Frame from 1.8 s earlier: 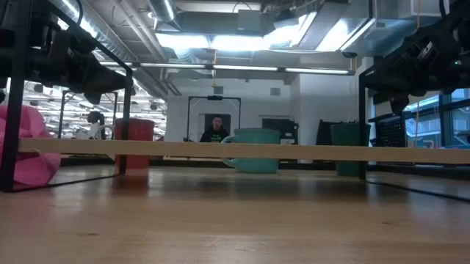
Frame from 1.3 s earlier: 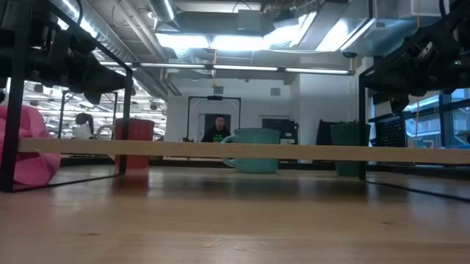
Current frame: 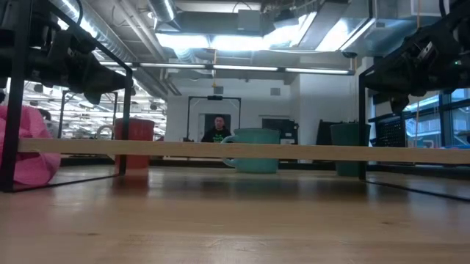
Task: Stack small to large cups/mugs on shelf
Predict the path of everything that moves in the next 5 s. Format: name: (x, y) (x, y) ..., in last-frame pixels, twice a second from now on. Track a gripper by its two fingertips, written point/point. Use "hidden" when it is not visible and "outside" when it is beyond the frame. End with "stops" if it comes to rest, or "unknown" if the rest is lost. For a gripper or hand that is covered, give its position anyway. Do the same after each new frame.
robot's right gripper: (359, 81)/(359, 81) (359, 81)/(359, 81) (359, 81)/(359, 81) (359, 79)/(358, 80) (359, 79)/(358, 79) (359, 78)/(358, 79) (371, 18)/(371, 19) outside (346, 9)/(346, 9) (309, 1)/(310, 2) outside

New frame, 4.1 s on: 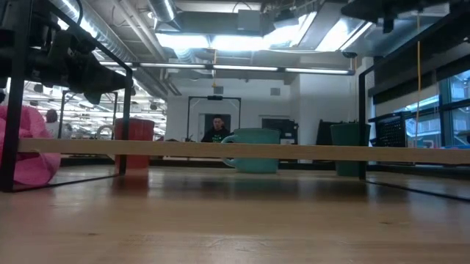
robot's left gripper: (136, 91)/(136, 91) (136, 91)/(136, 91) (136, 91)/(136, 91) (136, 91)/(136, 91) (136, 91)/(136, 91) (136, 91)/(136, 91) (136, 91)/(136, 91) (136, 91)/(136, 91) (137, 51)/(137, 51) (126, 27)/(126, 27) (120, 17)/(120, 17)
robot's right gripper: (338, 12)/(338, 13) outside outside outside/(274, 1) outside outside outside outside (273, 7)/(273, 8) stops

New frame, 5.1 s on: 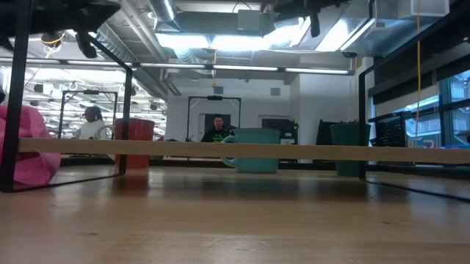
red mug with white handle: (133, 142) (133, 142) (133, 142) (133, 142) (133, 142) (133, 142) (132, 142) (148, 102) (184, 67) (200, 63) (204, 66)
robot's left gripper: (125, 16)/(125, 16) (124, 56)/(127, 55) (129, 89)/(136, 88) (125, 113)/(130, 113) (124, 128)/(129, 128) (125, 132)/(128, 132) (127, 132)/(128, 131) (144, 90)/(145, 90) (175, 61)/(175, 61) (191, 60)/(192, 60) (187, 58)/(188, 58)
robot's right gripper: (273, 8)/(274, 9) (277, 22)/(278, 22) (298, 44)/(304, 50) (306, 54)/(314, 62) stops

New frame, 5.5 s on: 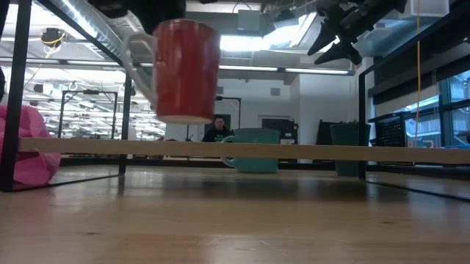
red mug with white handle: (181, 71) (176, 84) (178, 92) (185, 92) (185, 92) (185, 92) (185, 92) (185, 92) (185, 92) stops
robot's left gripper: (160, 61)/(161, 61) (151, 75)/(152, 75) (152, 79)/(158, 79) (161, 63)/(168, 62) (170, 78)/(174, 78) (181, 89)/(182, 89) (169, 103)/(169, 103) (184, 99)/(184, 99) (182, 98)/(182, 98) (175, 96)/(176, 96) (167, 100)/(168, 99)
robot's right gripper: (307, 55)/(313, 63) (309, 55)/(314, 64) (310, 57)/(315, 65) (309, 53)/(313, 62) (296, 47)/(296, 47) (263, 58)/(263, 59) (254, 70)/(254, 70) (243, 82)/(243, 83) (233, 81)/(233, 82) (230, 83)/(230, 83) (232, 94)/(232, 95)

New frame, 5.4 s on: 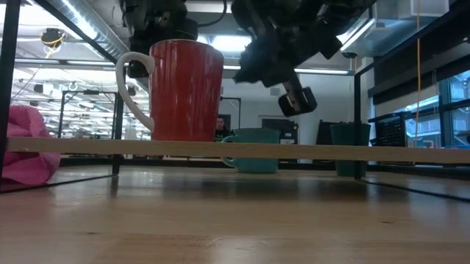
red mug with white handle: (180, 91) (178, 90) (176, 89) (175, 87) (175, 87) (175, 87) (173, 88) stops
robot's left gripper: (173, 101)/(173, 101) (176, 99)/(177, 98) (171, 97)/(171, 96) (169, 96)/(169, 95) (177, 101)/(177, 100) (183, 98)/(184, 97) (181, 96)/(182, 95) (173, 96)/(173, 95) (164, 95)/(165, 94) (161, 97)/(161, 96) (179, 94)/(179, 93)
robot's right gripper: (235, 79)/(235, 79) (225, 65)/(225, 65) (220, 81)/(220, 81) (224, 91)/(225, 92) (231, 74)/(232, 76) (219, 54)/(220, 54) (212, 50)/(212, 50) (211, 63)/(212, 64) (216, 83)/(217, 83) (230, 83)/(231, 84) (224, 67)/(225, 68)

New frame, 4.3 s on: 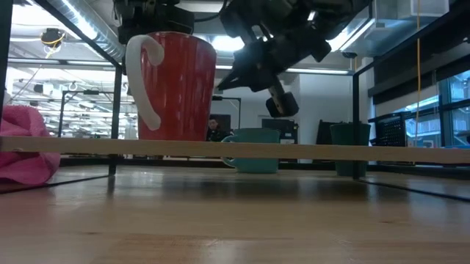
robot's left gripper: (162, 96)/(162, 95) (168, 99)/(168, 98) (182, 92)/(182, 91) (181, 91)/(181, 90) (172, 92)/(172, 91) (172, 91)/(172, 91) (173, 59)/(174, 58) (130, 52)/(131, 51) (104, 63)/(104, 62) (104, 81)/(105, 81) (117, 88)/(117, 88)
robot's right gripper: (220, 86)/(220, 87) (231, 73)/(231, 74) (217, 57)/(218, 58) (213, 55)/(213, 57) (211, 61)/(212, 62) (214, 69)/(214, 70) (221, 77)/(222, 78) (220, 79)/(221, 80) (220, 79)/(221, 80) (219, 85)/(219, 86) (219, 86)/(219, 87)

